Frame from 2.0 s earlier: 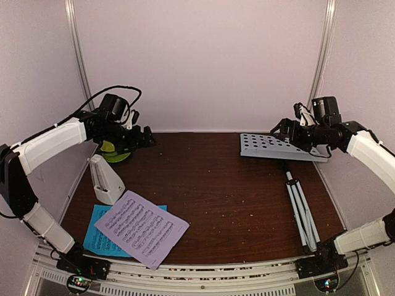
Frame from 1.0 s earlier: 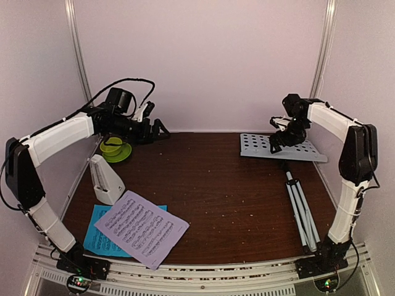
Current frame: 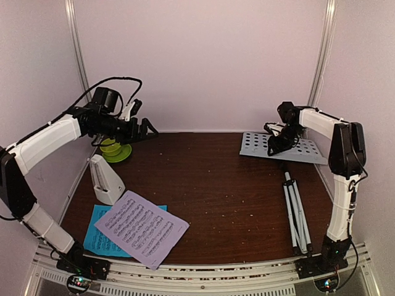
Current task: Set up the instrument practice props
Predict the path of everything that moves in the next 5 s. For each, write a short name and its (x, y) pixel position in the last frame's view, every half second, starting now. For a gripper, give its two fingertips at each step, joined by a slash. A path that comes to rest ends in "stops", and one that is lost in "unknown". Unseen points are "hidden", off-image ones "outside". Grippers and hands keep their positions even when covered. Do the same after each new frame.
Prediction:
white perforated music stand: (286, 179) (276, 187) (274, 187) (273, 187) (271, 187) (271, 190) (267, 170) (273, 126) (273, 109) (276, 108) (280, 106)
purple sheet music: (142, 228) (142, 228) (142, 228) (142, 228) (142, 228) (142, 228) (141, 228) (149, 219) stops
robot's left gripper: (142, 139)/(159, 136) (141, 145)/(157, 141) (140, 145)/(156, 141) (140, 145)/(157, 141) (141, 146)/(157, 142) (143, 145)/(158, 141) (140, 141)/(155, 138) (149, 144)/(164, 145) (175, 147)/(188, 155) (206, 149)/(219, 161) (219, 153)/(229, 163)
robot's right gripper: (269, 155)/(276, 152) (259, 164)/(261, 163) (266, 166)/(279, 164) (277, 179)/(290, 176) (282, 177)/(283, 176) (281, 181)/(282, 181) (279, 159)/(279, 159) (285, 114)/(285, 114) (285, 96)/(286, 96) (286, 96)/(286, 96) (293, 93)/(293, 93)

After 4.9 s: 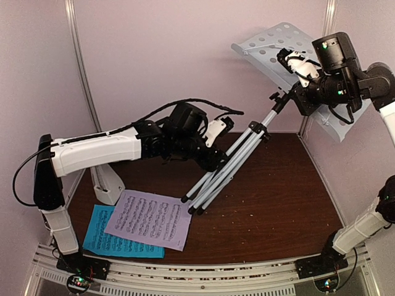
white perforated music stand: (280, 106) (282, 105) (284, 104) (286, 104) (286, 96) (286, 95) (287, 90) (286, 88) (282, 80) (276, 74) (267, 78)
robot's left gripper: (218, 151)/(229, 162) (224, 160)/(226, 163) (223, 142)/(224, 145) (228, 127)/(239, 145) (205, 121)/(222, 140) (224, 131)/(228, 136) (236, 148)/(243, 157) (235, 142)/(250, 161) (241, 138)/(257, 157) (223, 136)/(239, 154) (194, 147)/(211, 163)
robot's right gripper: (291, 94)/(291, 93) (298, 92)/(298, 92) (302, 88)/(302, 88) (305, 82)/(306, 82) (304, 75)/(304, 75) (303, 75)/(303, 75) (299, 71)/(299, 71) (298, 70)/(299, 70) (284, 70)/(284, 69) (270, 68)/(270, 67) (254, 87)/(254, 86)

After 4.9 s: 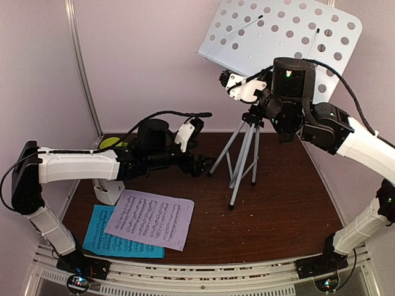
white perforated music stand: (270, 78) (257, 81) (251, 83) stops
robot's left gripper: (199, 144)/(216, 161) (186, 145)/(204, 161) (185, 147)/(204, 163) (186, 149)/(204, 166) (186, 147)/(204, 164) (183, 145)/(201, 160) (194, 157)/(208, 171) (212, 153)/(223, 164) (218, 151)/(227, 161) (221, 153)/(229, 160) (223, 155)/(227, 159)
robot's right gripper: (259, 81)/(260, 81) (246, 91)/(248, 83) (246, 100)/(254, 81) (243, 108)/(262, 72) (226, 123)/(250, 82) (218, 191)/(241, 157) (245, 193)/(265, 184) (232, 183)/(249, 179) (231, 180)/(247, 177) (232, 185)/(244, 183) (234, 183)/(239, 182)

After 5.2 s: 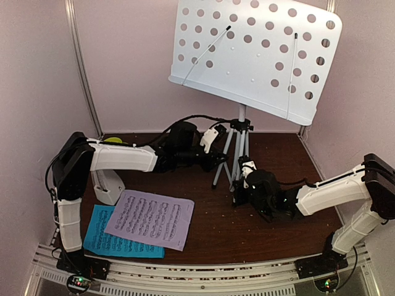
white perforated music stand: (252, 84) (246, 81) (239, 79) (241, 83) (242, 84) (242, 84) (244, 84) (243, 84) (242, 83) (236, 82) (228, 73)
robot's left gripper: (224, 156)/(227, 158) (222, 154)/(225, 156) (216, 155)/(217, 157) (208, 155)/(212, 164) (198, 159)/(205, 171) (205, 164)/(211, 173) (202, 173)/(208, 185) (214, 172)/(216, 174) (207, 176)/(208, 178) (200, 173)/(201, 175) (195, 161)/(197, 163)
robot's right gripper: (235, 183)/(238, 182) (235, 182)/(239, 181) (238, 184)/(241, 183) (236, 189)/(239, 188) (236, 189)/(239, 188) (236, 189)/(239, 188) (238, 190)/(241, 188) (241, 190)/(244, 189) (249, 195)/(251, 193) (243, 193)/(246, 192) (239, 175)/(242, 173)

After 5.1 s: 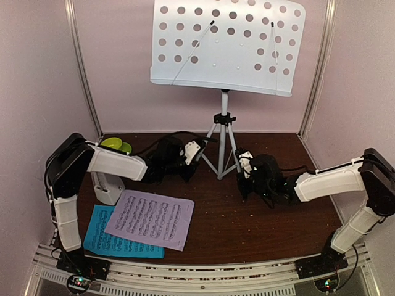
purple sheet music: (150, 219) (150, 219) (150, 219) (150, 219) (150, 219) (150, 219) (150, 219) (150, 219) (156, 218) (169, 216) (183, 224)
robot's left gripper: (195, 161)/(196, 163) (191, 168)/(192, 170) (190, 170)/(191, 172) (187, 163)/(189, 164) (187, 167)/(188, 169) (171, 157)/(184, 168) (144, 143)/(165, 154) (133, 154)/(154, 166) (152, 191)/(170, 202) (178, 199)/(190, 212) (194, 204)/(199, 223)
robot's right gripper: (239, 175)/(242, 173) (247, 183)/(250, 181) (248, 187)/(251, 186) (245, 179)/(247, 178) (248, 187)/(251, 186) (250, 187)/(265, 183) (267, 177)/(290, 172) (271, 186)/(294, 180) (263, 191)/(284, 184) (263, 192)/(283, 186) (262, 196)/(281, 189)

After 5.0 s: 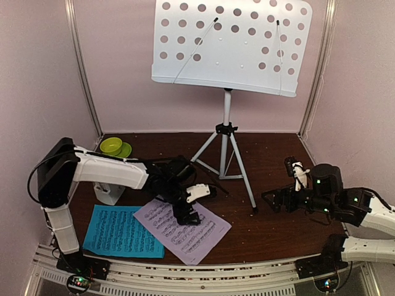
purple sheet music: (183, 224) (183, 224) (183, 224) (183, 224) (183, 224) (184, 223) (181, 217) (168, 206) (170, 211) (183, 205) (188, 184)
blue sheet music: (125, 231) (125, 231) (125, 231) (125, 231) (127, 230) (136, 226) stops
robot's left gripper: (194, 204)/(199, 224) (152, 204)/(168, 213) (133, 216)/(149, 210) (131, 226)/(144, 215) (136, 222)/(146, 211) (146, 216)/(155, 208) (156, 194)/(156, 194) (158, 171)/(158, 171) (171, 180)/(171, 180) (181, 173)/(181, 174) (149, 144)/(156, 160)
robot's right gripper: (262, 196)/(281, 189) (236, 204)/(254, 193) (213, 215)/(226, 204) (205, 220)/(215, 211) (207, 227)/(216, 220) (208, 231)/(215, 224) (203, 227)/(214, 216) (197, 188)/(216, 162) (200, 194)/(209, 161) (194, 189)/(195, 184) (223, 143)/(223, 142)

